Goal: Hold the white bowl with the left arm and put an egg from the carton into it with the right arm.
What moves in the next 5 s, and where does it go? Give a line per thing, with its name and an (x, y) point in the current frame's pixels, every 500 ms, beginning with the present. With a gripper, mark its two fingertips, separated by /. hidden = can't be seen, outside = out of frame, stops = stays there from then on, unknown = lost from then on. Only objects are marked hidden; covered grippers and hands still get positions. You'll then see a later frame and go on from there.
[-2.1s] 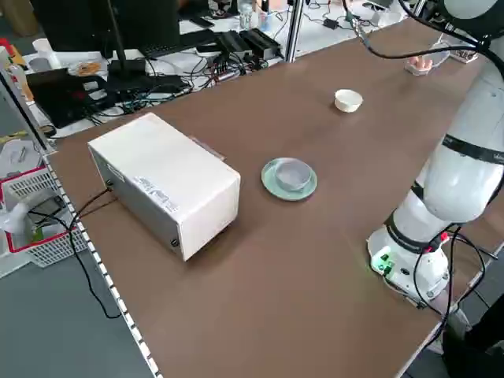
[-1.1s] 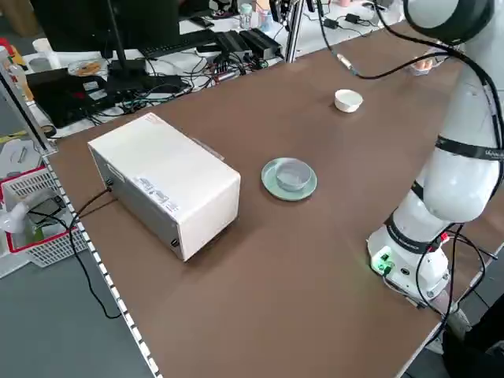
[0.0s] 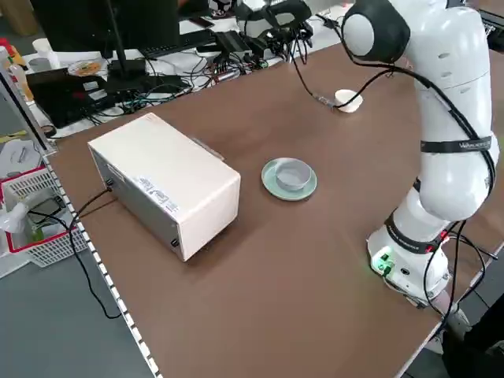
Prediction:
left gripper: (291, 57)/(310, 46) (307, 70)/(322, 71) (323, 84)/(335, 96) (329, 84)/(341, 96) (336, 84)/(348, 96) (341, 85)/(354, 97) (345, 86)/(358, 99) stops
right gripper: outside outside (406, 31)/(421, 36) (406, 37)/(421, 42) (405, 42)/(420, 47) (405, 47)/(420, 52) (406, 52)/(421, 57) (406, 55)/(421, 59) (407, 57)/(421, 61) stops

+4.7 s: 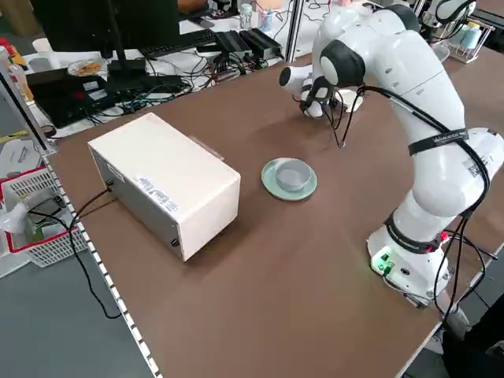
right gripper: (407, 59)/(421, 63) (407, 59)/(421, 63) (408, 59)/(420, 63) (410, 59)/(419, 63) (410, 57)/(418, 61) (409, 54)/(417, 57) (405, 52)/(413, 56) (400, 51)/(408, 54) (395, 50)/(403, 54) (389, 52)/(397, 56) (383, 55)/(390, 59)

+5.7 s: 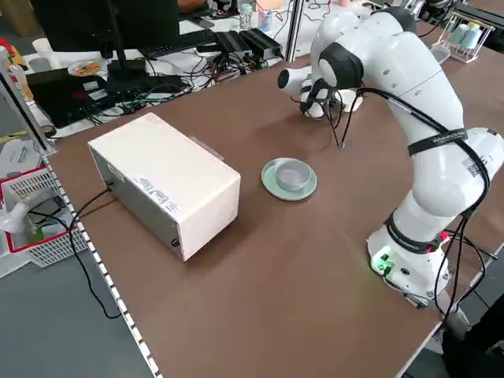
left gripper: (346, 90)/(358, 102) (346, 90)/(358, 102) (346, 90)/(358, 102) (346, 90)/(358, 102) (346, 89)/(358, 102) (346, 89)/(358, 102) (339, 87)/(351, 100) (331, 85)/(342, 98) (313, 80)/(326, 85) (295, 75)/(310, 72) (279, 68)/(297, 58)
right gripper: (374, 61)/(382, 65) (368, 66)/(376, 70) (361, 71)/(370, 75) (355, 77)/(364, 81) (350, 83)/(360, 88) (345, 90)/(357, 95) (354, 79)/(366, 83) (365, 63)/(379, 68) outside outside outside

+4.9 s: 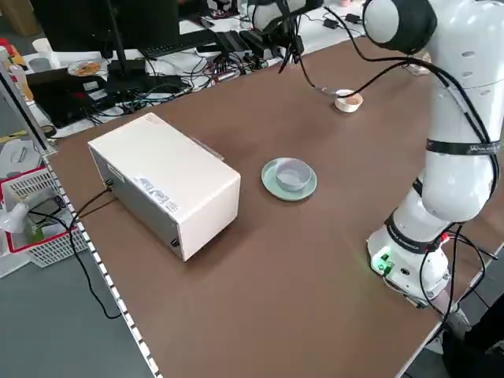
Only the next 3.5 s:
left gripper: (280, 72)/(298, 61) (272, 54)/(295, 47) (264, 36)/(292, 32) (258, 20)/(290, 19) (262, 17)/(292, 12) outside outside outside

